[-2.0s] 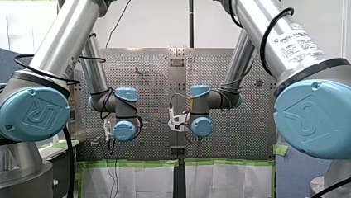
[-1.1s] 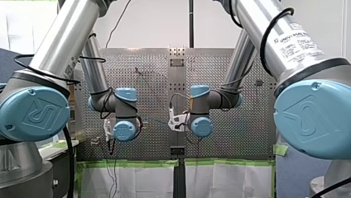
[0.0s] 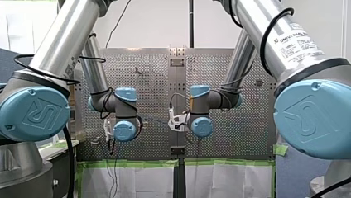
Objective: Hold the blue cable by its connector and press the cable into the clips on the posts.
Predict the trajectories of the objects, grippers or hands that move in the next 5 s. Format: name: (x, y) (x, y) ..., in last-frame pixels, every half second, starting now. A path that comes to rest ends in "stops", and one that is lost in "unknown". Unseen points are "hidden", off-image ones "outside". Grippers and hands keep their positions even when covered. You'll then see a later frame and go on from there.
blue cable: (126, 147) (126, 147) (126, 147) (126, 147) (126, 147) (126, 147) (126, 147) (126, 147) (126, 147) (123, 151) (121, 155)
robot's left gripper: (138, 121) (138, 121) (138, 121) (138, 121) (138, 121) (138, 121) (138, 121) (138, 121) (138, 121) (129, 128) (117, 139)
robot's right gripper: (187, 117) (187, 117) (187, 117) (187, 117) (187, 117) (187, 117) (187, 117) (187, 117) (187, 117) (186, 125) (187, 135)

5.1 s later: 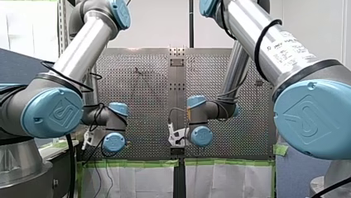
blue cable: (121, 156) (120, 150) (118, 143) (117, 135) (116, 129) (116, 125) (115, 121) (114, 119) (114, 116) (115, 116) (119, 115)
robot's left gripper: (114, 139) (111, 131) (114, 124) (120, 109) (120, 101) (125, 86) (126, 82) (127, 76) (126, 69) (128, 67) (131, 70)
robot's right gripper: (187, 134) (180, 120) (178, 98) (176, 85) (176, 85) (177, 86) (173, 82) (170, 76) (169, 73) (169, 71) (172, 67)

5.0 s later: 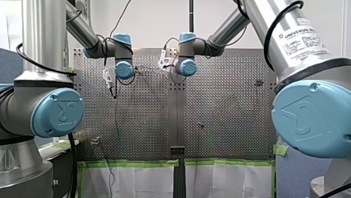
robot's left gripper: (131, 70) (130, 72) (130, 71) (129, 70) (128, 71) (129, 70) (128, 73) (128, 73) (127, 76) (125, 77) (128, 75)
robot's right gripper: (172, 67) (169, 72) (167, 71) (166, 74) (166, 72) (169, 72) (172, 73) (172, 74) (172, 75) (174, 77) (176, 78)

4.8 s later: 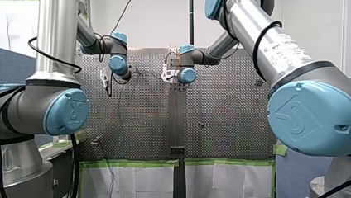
robot's left gripper: (128, 75) (130, 71) (136, 69) (137, 69) (137, 69) (138, 67) (144, 75) (149, 73) (150, 69) (150, 63) (150, 65)

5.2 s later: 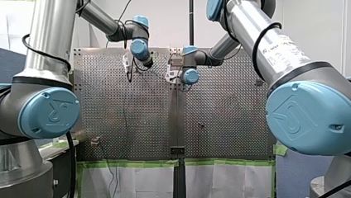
robot's left gripper: (150, 62) (150, 62) (150, 62) (150, 71) (148, 70) (147, 75) (147, 73) (149, 67) (148, 66) (149, 65) (152, 64)

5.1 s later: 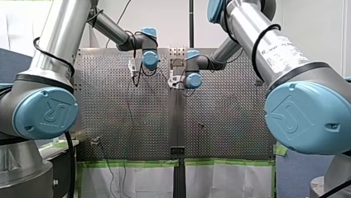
robot's left gripper: (153, 65) (156, 75) (164, 85) (167, 95) (171, 100) (177, 104) (180, 109) (185, 116) (187, 122) (188, 123) (190, 126)
robot's right gripper: (182, 85) (192, 95) (195, 98) (196, 103) (201, 101) (205, 109) (209, 116) (216, 121) (220, 128) (223, 130) (225, 128)

